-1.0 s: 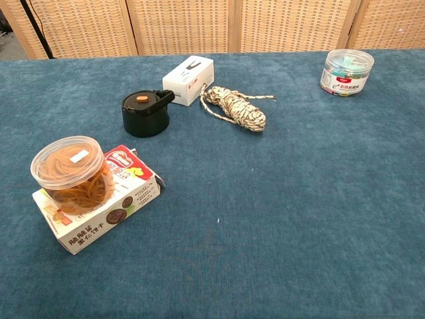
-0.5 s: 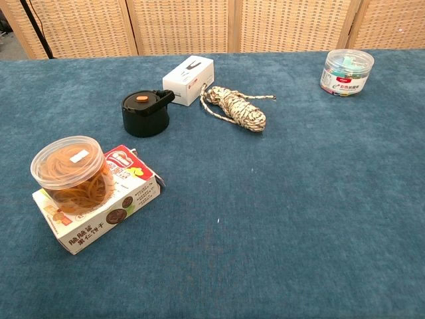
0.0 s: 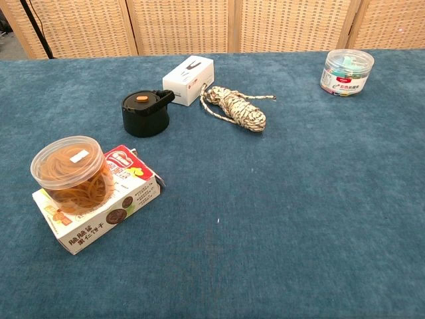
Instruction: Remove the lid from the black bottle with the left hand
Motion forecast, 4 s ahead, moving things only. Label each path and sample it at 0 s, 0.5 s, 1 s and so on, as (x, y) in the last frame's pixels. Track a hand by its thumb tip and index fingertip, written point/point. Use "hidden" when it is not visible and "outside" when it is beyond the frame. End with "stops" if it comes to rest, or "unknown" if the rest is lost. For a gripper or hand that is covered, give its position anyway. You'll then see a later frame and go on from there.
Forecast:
round black lid with orange tab: (141, 102) (141, 102) (141, 102) (141, 102) (141, 102) (141, 101) (121, 82) (102, 117) (94, 131)
left robot hand: outside (35, 56)/(57, 37) (111, 87)/(122, 77) (128, 101)/(138, 92) (132, 107)/(139, 95) (133, 104)/(138, 94) (112, 81)/(116, 74) (92, 118)/(98, 109) (58, 123)/(67, 81)

